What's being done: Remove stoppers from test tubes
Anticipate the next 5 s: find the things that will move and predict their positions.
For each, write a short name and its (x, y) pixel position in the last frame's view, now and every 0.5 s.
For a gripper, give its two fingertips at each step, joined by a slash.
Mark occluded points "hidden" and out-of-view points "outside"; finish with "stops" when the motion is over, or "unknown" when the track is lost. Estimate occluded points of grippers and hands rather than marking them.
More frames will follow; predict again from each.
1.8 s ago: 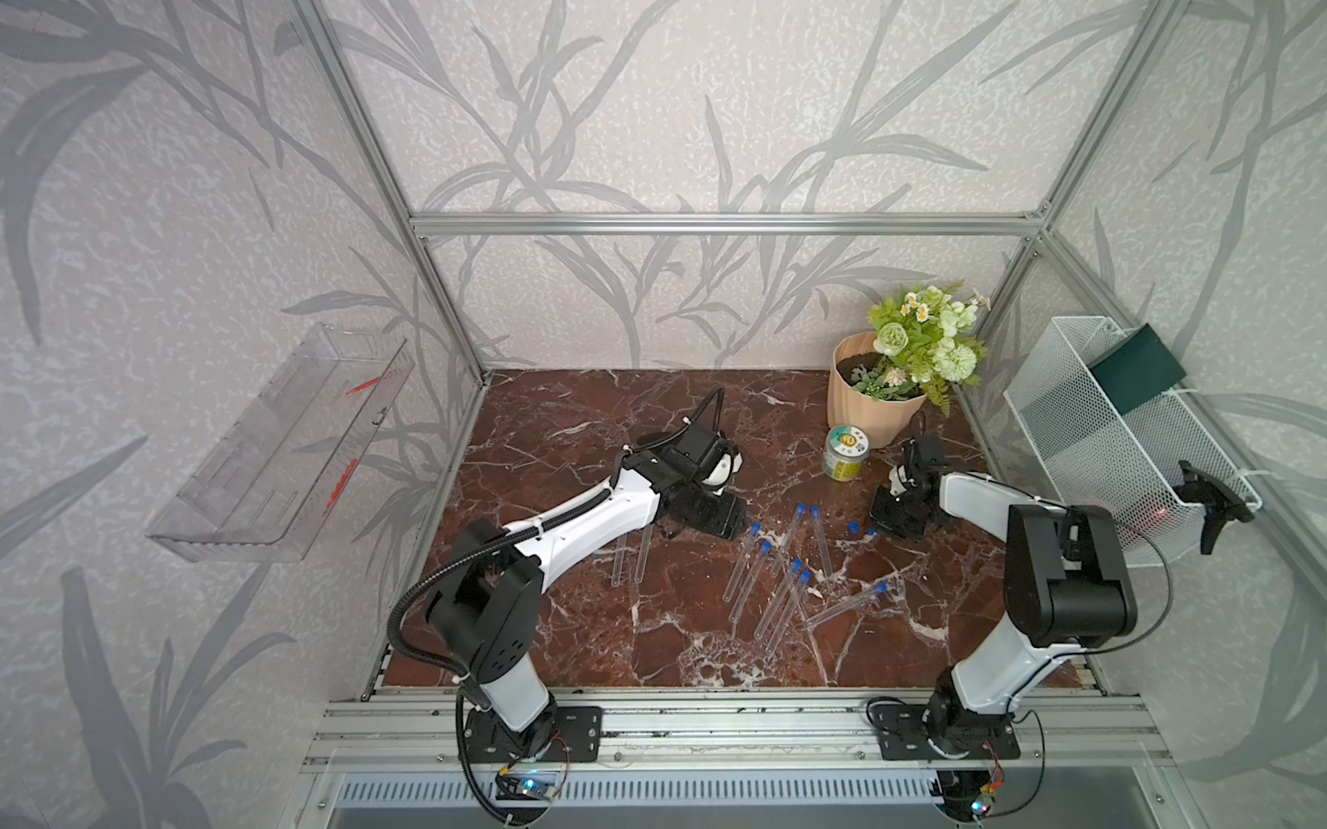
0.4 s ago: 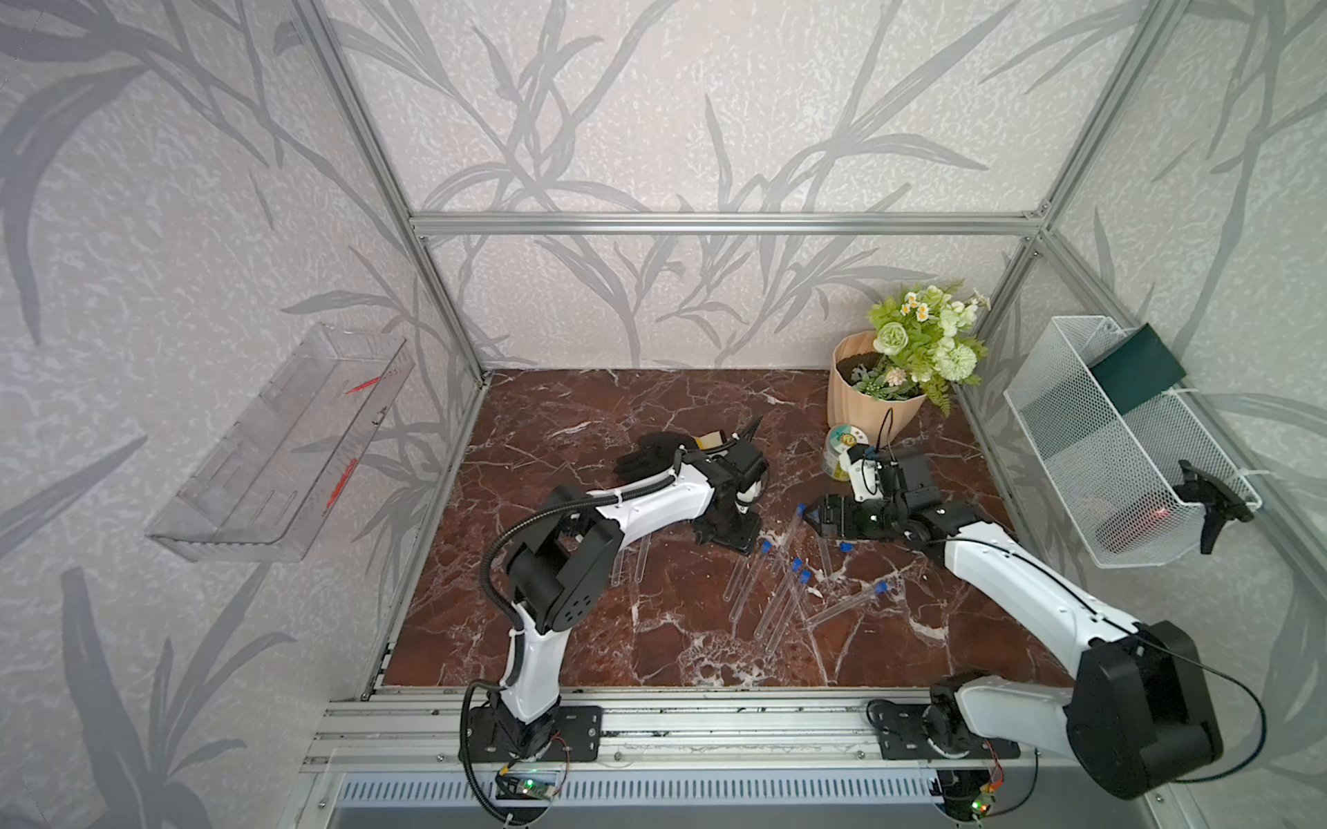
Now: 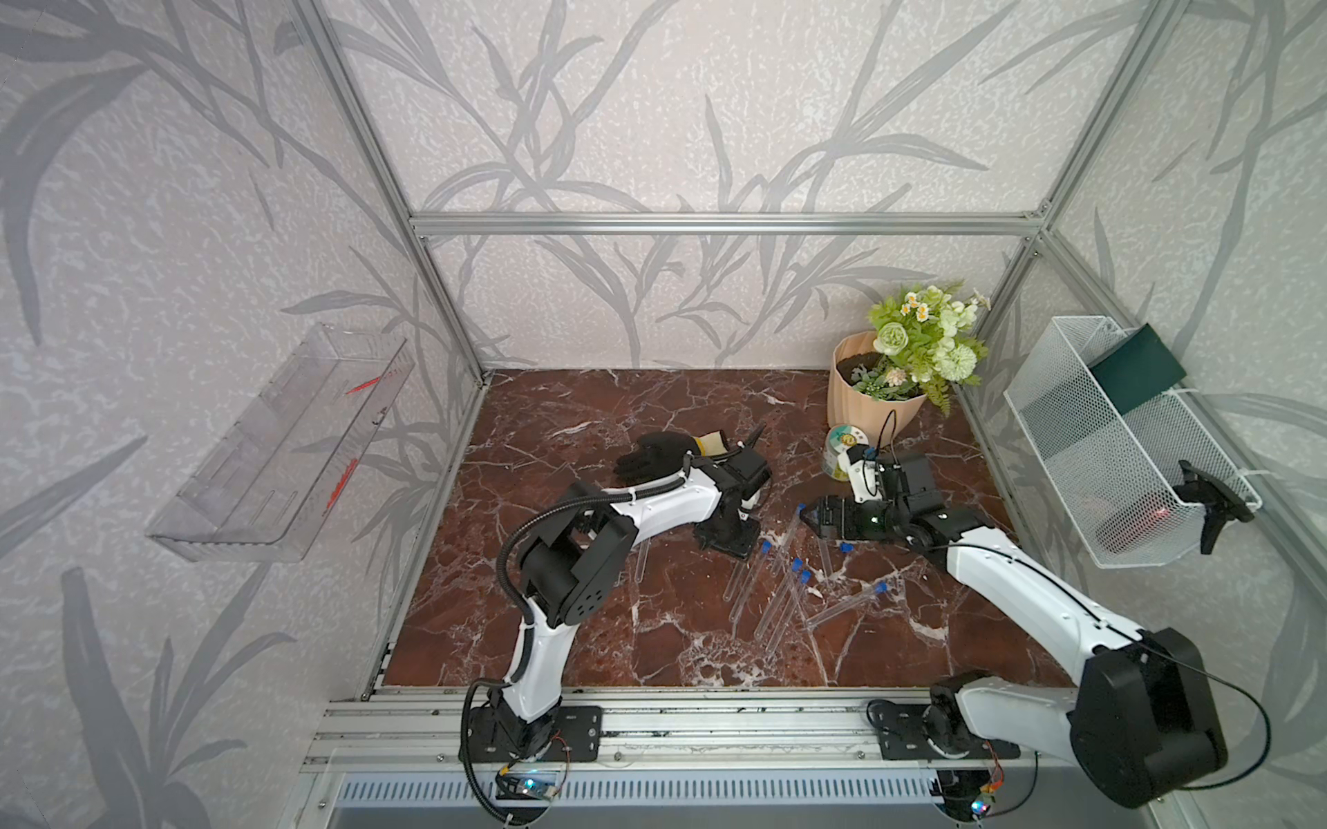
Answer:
clear test tube: (740, 566) (740, 566) (736, 562) (736, 562) (733, 552) (729, 539) stops
left gripper: (734, 555)/(751, 558) (736, 555)/(748, 557) (734, 553)/(742, 555) (734, 553)/(742, 555) (730, 545)/(739, 546) (727, 536)/(735, 533) stops
right gripper: (802, 508)/(807, 524) (802, 508)/(807, 524) (802, 508)/(807, 522) (802, 507)/(807, 522) (791, 504)/(797, 520) (770, 500)/(778, 515) (748, 492)/(756, 509) stops

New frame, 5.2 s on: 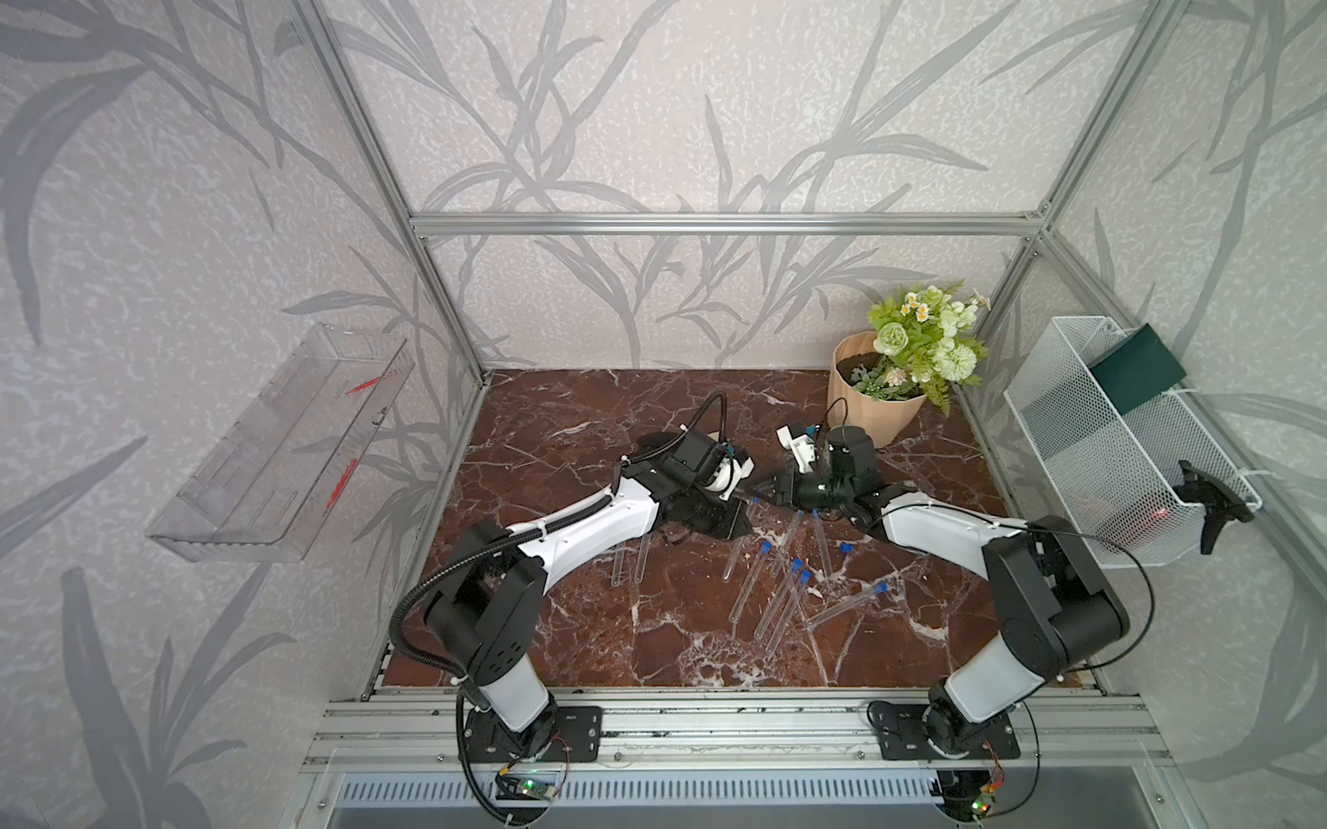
right gripper: (751, 491)/(755, 499) (751, 489)/(755, 497) (753, 487)/(757, 495) (753, 484)/(757, 492) (756, 477)/(760, 485) (762, 466)/(764, 475) (766, 457)/(770, 466) (759, 478)/(765, 491) (744, 491)/(751, 506) stops

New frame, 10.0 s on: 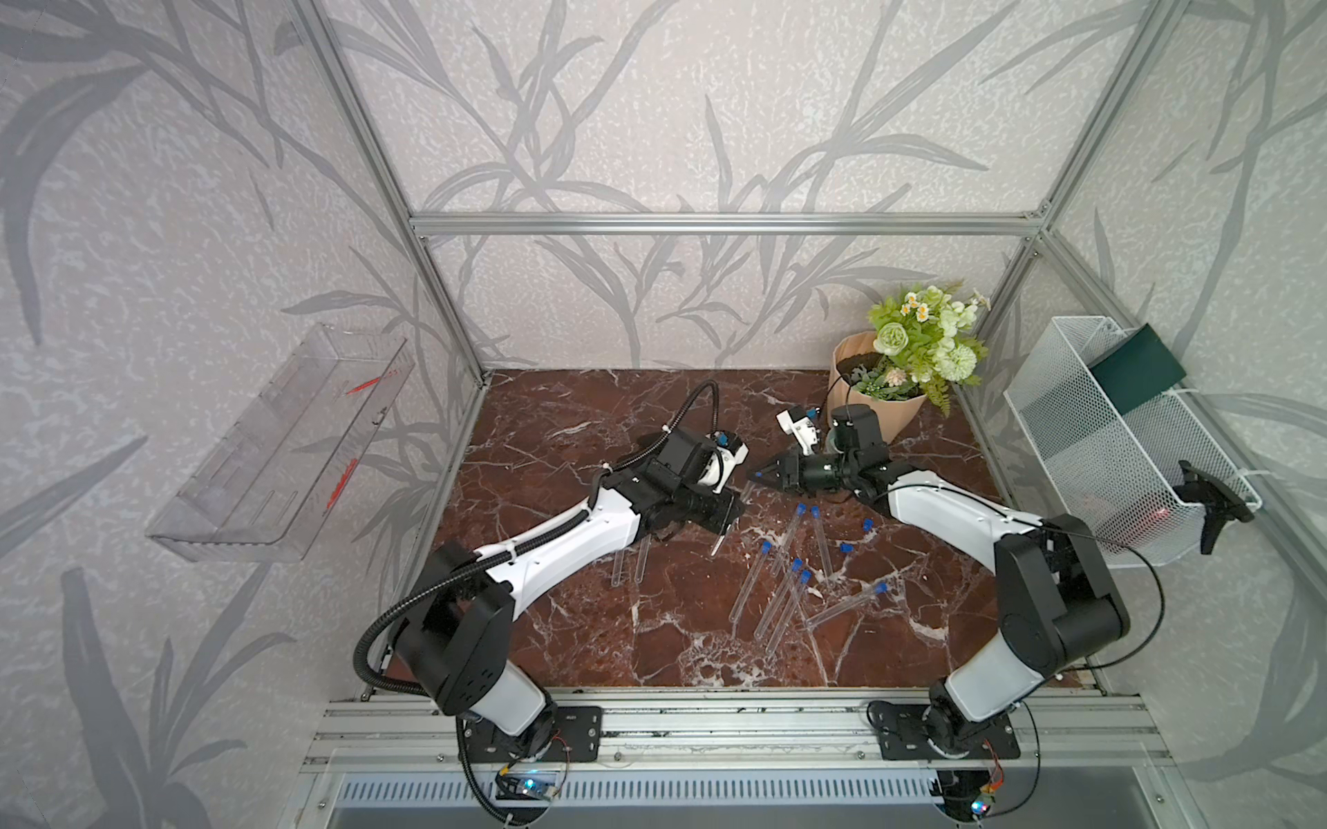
clear test tube: (728, 520) (710, 551) (707, 558) (709, 555) (709, 555) (709, 555) (709, 555) (709, 555) (707, 554) (701, 555) (692, 542)
blue stopper: (751, 479) (735, 510) (732, 516) (732, 512) (732, 510) (732, 510) (732, 510) (732, 510) (737, 502) (749, 484) (785, 493)
left gripper: (726, 522)/(734, 518) (707, 552)/(715, 549) (703, 558)/(711, 555) (705, 555)/(713, 553) (705, 555)/(713, 553) (705, 555)/(713, 553) (705, 555)/(713, 553) (705, 555)/(713, 553) (703, 554)/(711, 552) (699, 555)/(707, 553) (690, 540)/(700, 541)
right gripper: (751, 475)/(755, 483) (763, 440)/(765, 448) (759, 462)/(765, 477) (740, 487)/(746, 504) (730, 497)/(738, 512) (727, 504)/(733, 515) (728, 506)/(732, 514) (728, 506)/(732, 514) (733, 497)/(737, 506) (745, 480)/(749, 488) (781, 489)/(785, 497)

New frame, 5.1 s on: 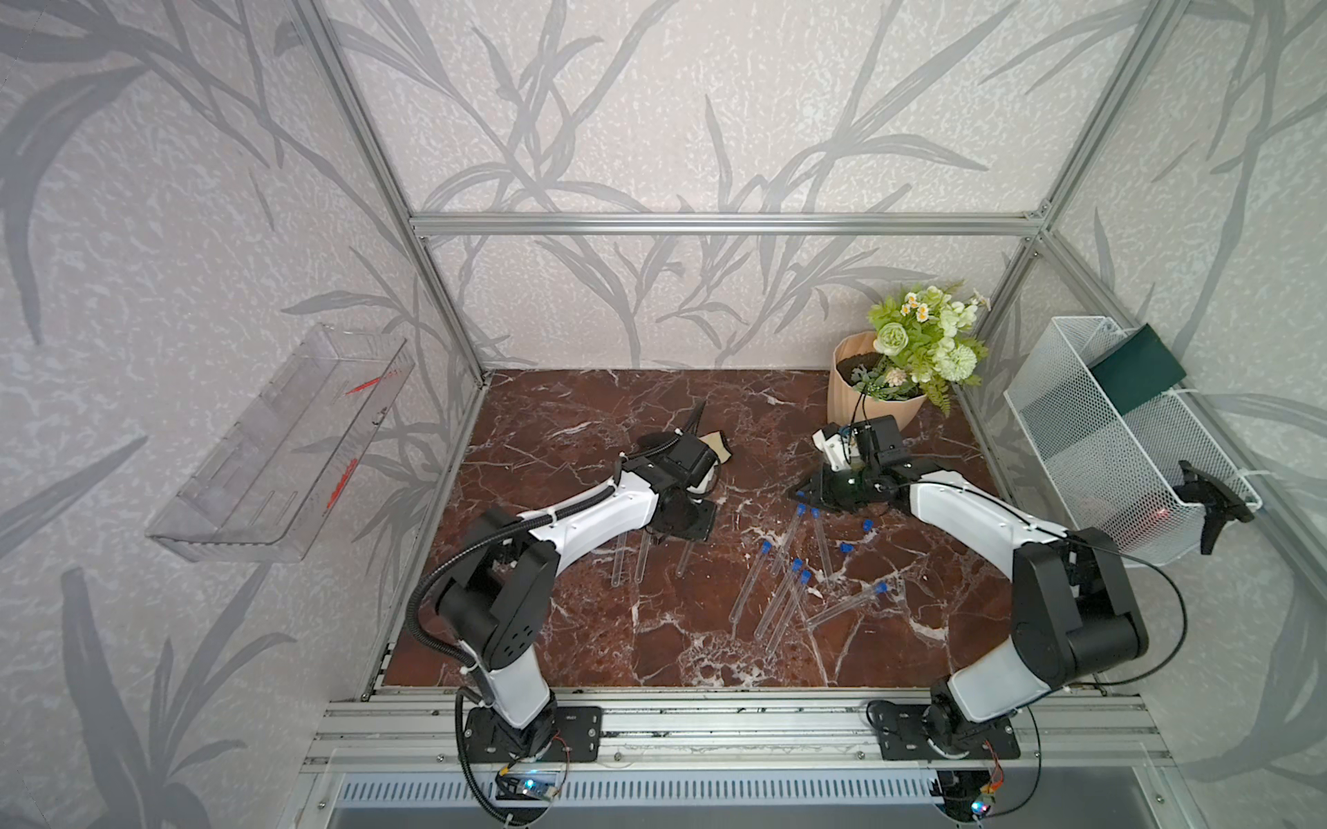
blue stopper: (792, 495) (812, 505) (833, 512) (853, 521) (864, 534) stops
clear test tube: (746, 587) (746, 587) (746, 587) (746, 587) (746, 587) (746, 587) (746, 587) (746, 587) (746, 585) (741, 579) (742, 560)
blue stopper: (765, 547) (765, 547) (765, 547) (765, 547) (765, 547) (765, 547) hidden hidden hidden hidden (763, 512)
left gripper: (688, 537)/(699, 539) (679, 540)/(688, 542) (674, 541)/(688, 543) (683, 538)/(701, 539) (714, 543)/(730, 541) (727, 553)/(744, 550) (741, 570)/(758, 570) (744, 579)/(761, 581) (744, 580)/(756, 582) (739, 577)/(748, 579) (737, 563)/(745, 562)
right gripper: (788, 491)/(792, 499) (808, 501)/(812, 509) (829, 508)/(833, 516) (848, 517)/(853, 525) (859, 528)/(867, 536) (860, 523)/(868, 535) (849, 519)/(857, 531) (839, 516)/(848, 531) (838, 516)/(846, 531) (833, 509)/(841, 524) (808, 506)/(816, 521)

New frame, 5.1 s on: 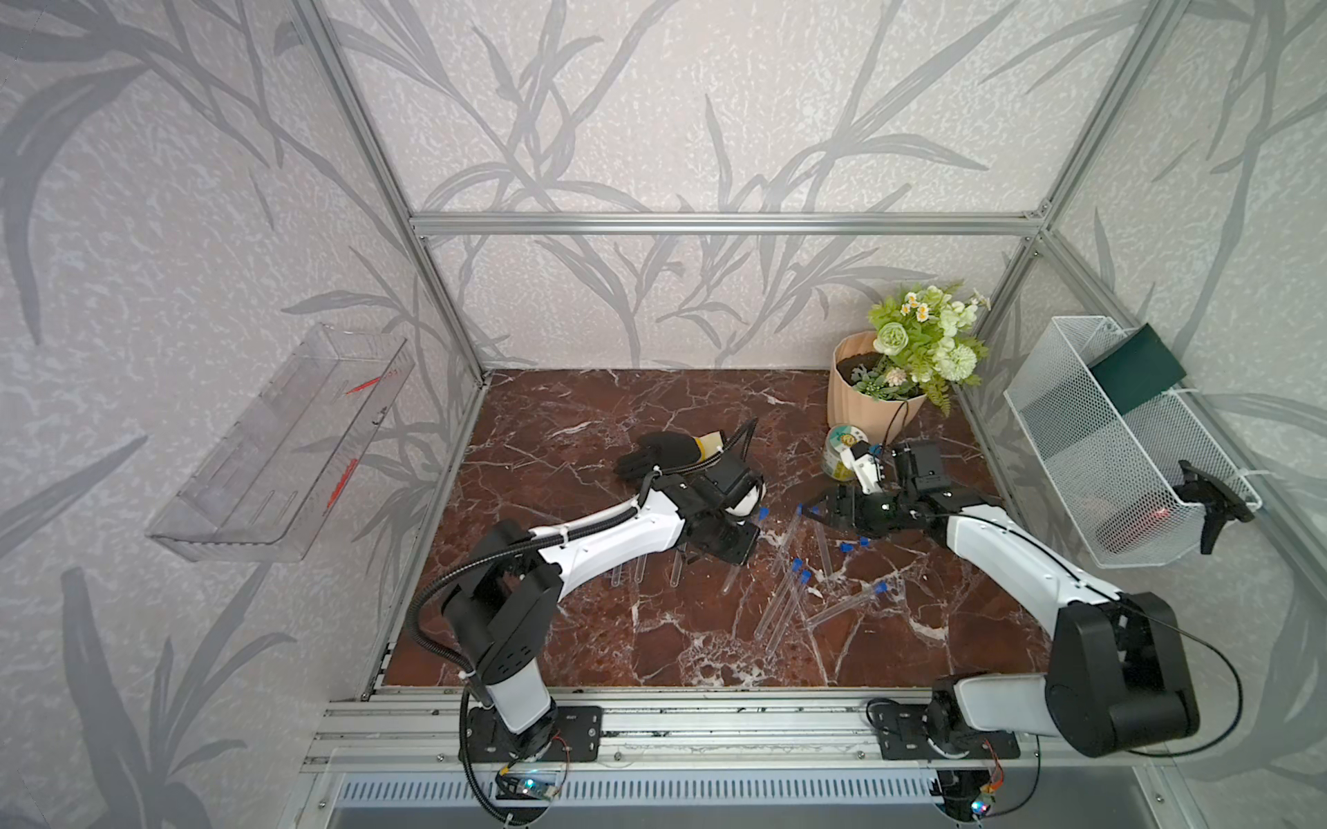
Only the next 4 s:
clear test tube: (742, 555) (748, 550) (747, 547) (745, 545) (744, 545) (743, 544) (740, 539) (740, 534) (740, 528)
blue stopper: (763, 512) (766, 508) (766, 506) (765, 502) (765, 502) (763, 500) (761, 494) (760, 488) (759, 483)
right gripper: (802, 506)/(811, 520) (773, 497)/(781, 513) (763, 495)/(771, 511) (759, 495)/(766, 509) (758, 497)/(765, 506) (757, 496)/(763, 504) (756, 489)/(761, 498) (755, 484)/(760, 492) (755, 479)/(759, 487)

